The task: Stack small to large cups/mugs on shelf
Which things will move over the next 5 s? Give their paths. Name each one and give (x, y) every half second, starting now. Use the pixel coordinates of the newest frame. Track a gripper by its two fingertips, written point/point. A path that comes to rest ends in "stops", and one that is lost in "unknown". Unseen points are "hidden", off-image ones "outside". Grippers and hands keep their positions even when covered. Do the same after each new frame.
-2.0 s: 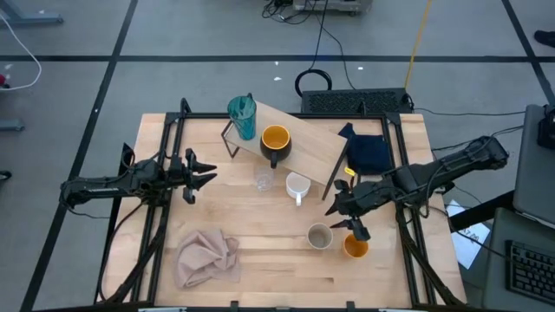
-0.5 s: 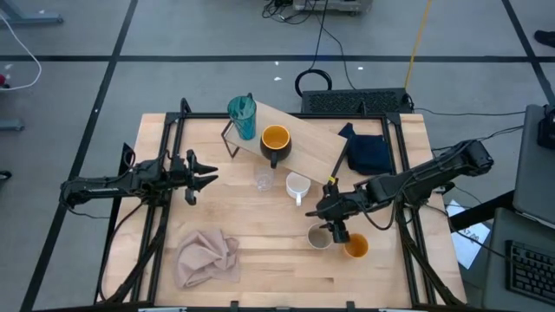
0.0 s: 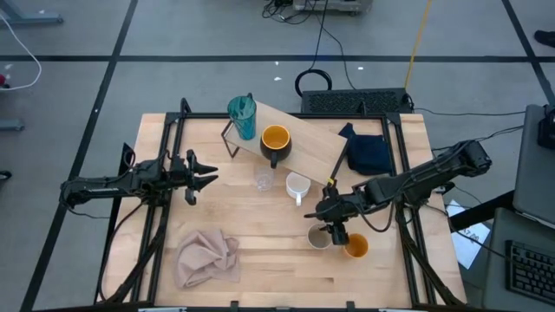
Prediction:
beige cup: (319, 237) (319, 237) (318, 240) (316, 244) (310, 222) (301, 181) (304, 168) (310, 162) (317, 157) stops
robot's right gripper: (319, 230)/(317, 219) (319, 233)/(317, 223) (319, 233)/(318, 223) (319, 233)/(319, 233) (300, 228)/(299, 228) (305, 174)/(305, 174) (313, 140)/(313, 140) (313, 144)/(313, 144) stops

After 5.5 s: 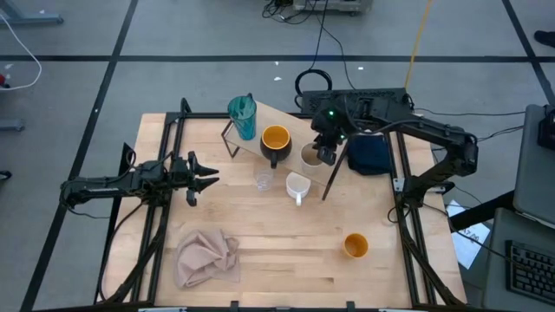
robot's right gripper: (313, 147)/(315, 142) (319, 133)/(321, 127) (357, 163)/(355, 154) (368, 186)/(365, 178) (381, 188)/(378, 181) (358, 209)/(355, 203) (360, 224)/(352, 212) (362, 237)/(356, 226) (358, 239)/(353, 228) stops

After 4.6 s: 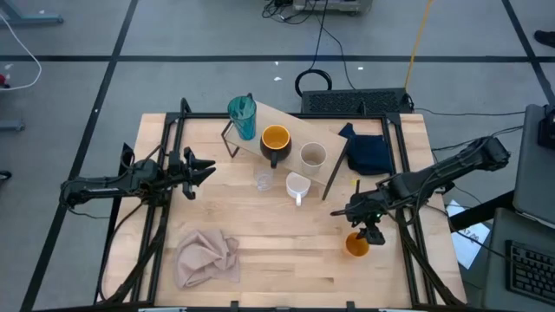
orange cup: (356, 244) (357, 249) (359, 253) (348, 251) (335, 227) (325, 191) (315, 164) (306, 139) (294, 98) (287, 73) (284, 79)
robot's right gripper: (356, 239)/(353, 228) (356, 239)/(353, 228) (356, 237)/(355, 236) (341, 243)/(341, 243) (333, 213)/(333, 213) (330, 173)/(330, 173) (321, 140)/(321, 140) (315, 125)/(315, 125) (302, 85)/(302, 85) (296, 59)/(296, 59) (292, 70)/(292, 70)

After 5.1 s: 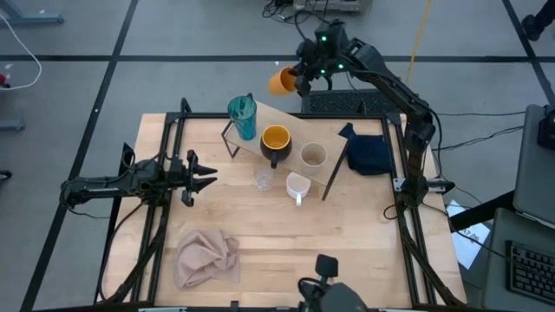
orange cup: (284, 81) (279, 94) (275, 105) (273, 113) (273, 113) (273, 114) (273, 114) (273, 114) (273, 115) (271, 114) (268, 113)
robot's right gripper: (291, 72)/(291, 72) (285, 84)/(285, 84) (281, 94)/(281, 94) (277, 102)/(277, 102) (277, 103)/(277, 103) (276, 106)/(276, 106) (276, 105)/(277, 104) (276, 105)/(277, 104) (275, 106)/(276, 105) (274, 107)/(276, 103) (274, 102)/(275, 97)

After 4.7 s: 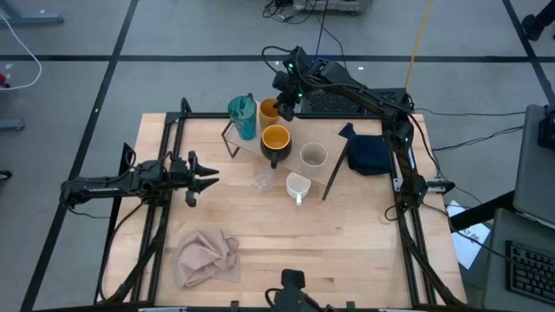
robot's right gripper: (274, 107)/(276, 102) (276, 98)/(277, 93) (308, 107)/(307, 99) (342, 148)/(342, 142) (350, 159)/(350, 154) (345, 179)/(343, 174) (343, 183)/(343, 177) (337, 201)/(336, 195) (318, 213)/(318, 208) (312, 205)/(315, 201) (308, 211)/(311, 207)

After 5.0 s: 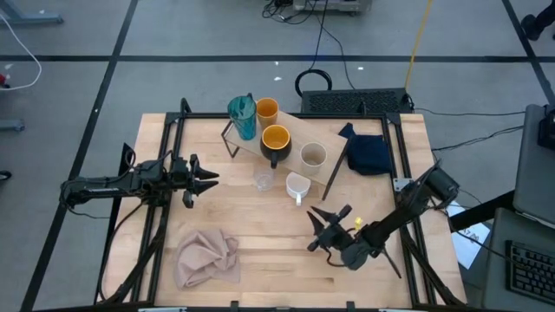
white mug: (298, 186) (298, 186) (298, 186) (298, 186) (298, 186) (298, 186) (298, 184) (298, 185) (305, 190) (307, 192) (302, 198)
robot's right gripper: (308, 211)/(311, 207) (309, 212)/(312, 209) (300, 212)/(303, 208) (291, 221)/(298, 208) (296, 217)/(303, 206) (293, 209)/(301, 199) (290, 205)/(297, 196) (292, 206)/(296, 200) (294, 204)/(295, 204) (294, 206)/(294, 206) (292, 218)/(292, 218)

